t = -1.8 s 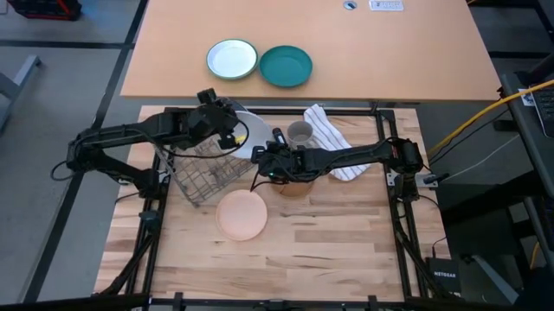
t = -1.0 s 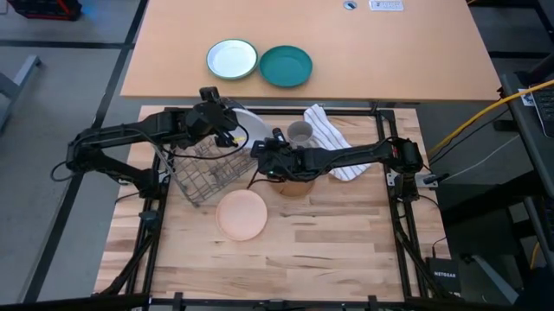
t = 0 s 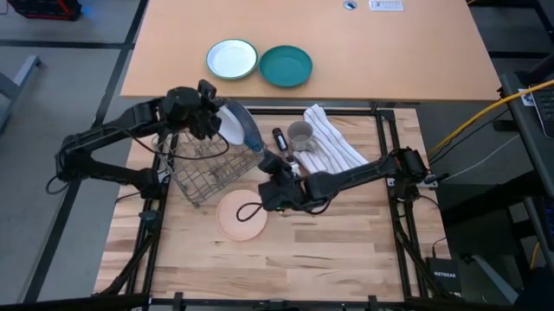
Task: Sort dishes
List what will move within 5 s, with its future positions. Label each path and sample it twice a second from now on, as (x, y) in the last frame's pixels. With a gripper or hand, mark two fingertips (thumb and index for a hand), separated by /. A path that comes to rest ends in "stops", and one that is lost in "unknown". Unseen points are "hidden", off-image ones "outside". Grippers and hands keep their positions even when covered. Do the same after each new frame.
white plate: (225, 122) (232, 120) (237, 123) (238, 127) (238, 129) stops
robot's left gripper: (221, 104)/(221, 104) (230, 106)/(230, 106) (237, 102)/(237, 102) (243, 108)/(243, 108) (241, 112)/(241, 112) (242, 120)/(242, 120) (243, 119)/(241, 123) (244, 114)/(242, 122) stops
robot's right gripper: (271, 154)/(267, 150) (285, 149)/(280, 144) (290, 141)/(286, 136) (291, 139)/(287, 134) (292, 135)/(288, 130) (293, 134)/(289, 128) (292, 135)/(288, 130) (292, 136)/(287, 130) (282, 147)/(278, 140) (252, 158)/(249, 150) (245, 156)/(243, 148)

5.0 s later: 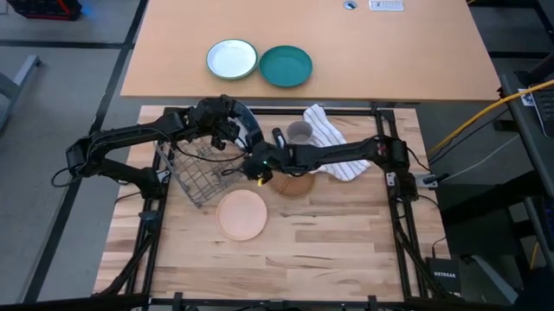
pink plate: (241, 215) (241, 215) (241, 215) (241, 215) (241, 215) (241, 215) (241, 215) (241, 215) (242, 213) (246, 221) (231, 193)
robot's left gripper: (240, 115)/(238, 123) (242, 117)/(240, 125) (236, 119)/(234, 127) (225, 124)/(224, 133) (228, 162)/(229, 172) (237, 176)/(236, 186) (254, 190)/(252, 199) (262, 189)/(259, 197) (258, 190)/(255, 198) (258, 198)/(258, 198) (268, 183)/(268, 183)
robot's right gripper: (245, 156)/(243, 148) (249, 150)/(248, 142) (250, 150)/(248, 142) (250, 150)/(248, 141) (250, 151)/(248, 144) (251, 158)/(248, 152) (290, 167)/(286, 161) (314, 189)/(311, 181) (317, 203)/(314, 195) (316, 198)/(313, 191) (323, 175)/(321, 167)

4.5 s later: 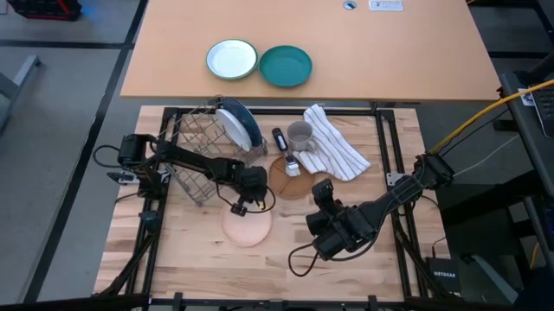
pink plate: (246, 221) (231, 193) (216, 164) (202, 136) (206, 136) (215, 134) (212, 135) (207, 138) (218, 133) (226, 132) (228, 131)
robot's left gripper: (258, 198)/(258, 198) (268, 183)/(268, 183) (237, 120)/(237, 120) (218, 113)/(218, 113) (216, 116)/(216, 116) (205, 115)/(205, 115) (188, 116)/(188, 116) (183, 114)/(183, 114) (203, 114)/(203, 114) (220, 111)/(220, 111) (222, 112)/(222, 112)
robot's right gripper: (316, 198)/(313, 191) (323, 175)/(321, 167) (325, 163)/(323, 155) (325, 154)/(324, 146) (320, 146)/(320, 138) (302, 127)/(306, 118) (292, 127)/(294, 118) (290, 129)/(291, 119) stops

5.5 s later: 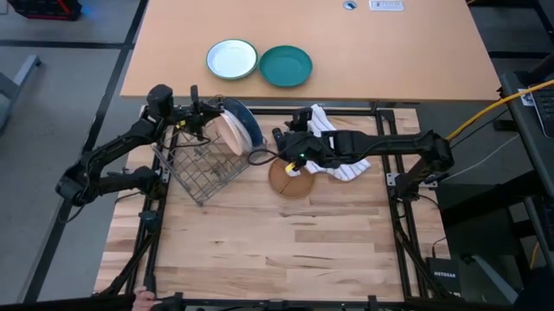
human hand: (160, 302)/(145, 289) (162, 301)/(147, 287) (162, 300)/(147, 286) (159, 301)/(141, 289) (158, 301)/(139, 289) (158, 301)/(139, 289) (160, 301)/(141, 289) (163, 301)/(145, 289) (162, 303)/(158, 295) (161, 307)/(158, 300) outside
robot's left gripper: (224, 113)/(224, 113) (225, 113)/(225, 113) (227, 113)/(227, 113) (225, 111)/(225, 111) (224, 110)/(224, 110) (224, 109)/(224, 109) (224, 112)/(224, 112) (225, 118)/(225, 118) (226, 120)/(226, 122) (225, 114)/(226, 122) (218, 115)/(219, 124)
robot's right gripper: (285, 132)/(286, 122) (283, 136)/(282, 126) (280, 137)/(280, 128) (256, 138)/(256, 128) (238, 145)/(238, 135) (237, 153)/(236, 143) (241, 152)/(240, 143) (240, 153)/(240, 144) (240, 153)/(239, 144) (239, 155)/(238, 146) (247, 147)/(245, 137)

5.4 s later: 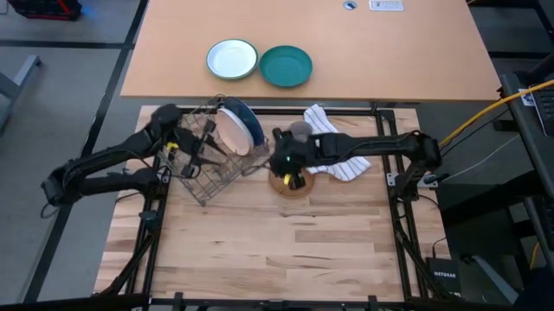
brown divided plate: (291, 176) (291, 176) (291, 176) (288, 181) (283, 188) (279, 195) (281, 202) (287, 209) (302, 209) (324, 207) (334, 203)
black-handled dish brush: (286, 153) (286, 153) (286, 153) (284, 157) (282, 163) (280, 169) (280, 175) (283, 181) (289, 181) (299, 176) (305, 171)
robot's left gripper: (226, 155)/(222, 163) (232, 178)/(227, 187) (232, 189)/(227, 197) (233, 190)/(227, 198) (233, 190)/(227, 198) (233, 190)/(227, 198) (233, 190)/(227, 198) (233, 190)/(227, 198) (232, 191)/(227, 199) (249, 190)/(245, 197) (254, 192)/(250, 199)
robot's right gripper: (276, 166)/(273, 156) (296, 201)/(294, 192) (298, 204)/(296, 196) (303, 199)/(302, 193) (297, 202)/(297, 201) (289, 212)/(289, 211) (288, 225)/(288, 223) (290, 226)/(289, 225) (304, 226)/(304, 225) (319, 223)/(319, 222) (328, 225)/(328, 224)

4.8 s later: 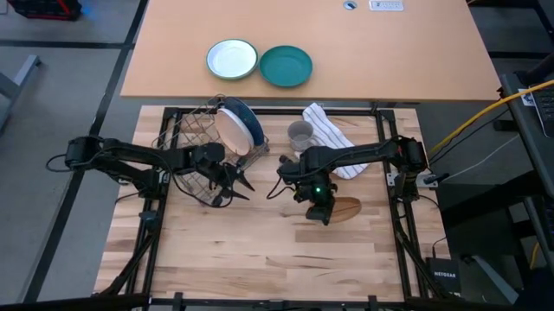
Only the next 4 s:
brown divided plate: (335, 210) (333, 193) (322, 184) (296, 192) (283, 190) (278, 188) (274, 189) (272, 191) (267, 194)
robot's left gripper: (254, 192)/(250, 199) (254, 192)/(250, 200) (255, 199)/(250, 206) (265, 175)/(263, 184) (265, 165)/(265, 173) (262, 164)/(263, 172) (258, 170)/(260, 177) stops
robot's right gripper: (327, 226)/(327, 225) (331, 216)/(331, 216) (330, 212)/(330, 210) (308, 217)/(308, 216) (296, 211)/(295, 211) (290, 212)/(290, 211) (290, 212)/(289, 211) (287, 212)/(286, 211) (279, 220)/(276, 216)

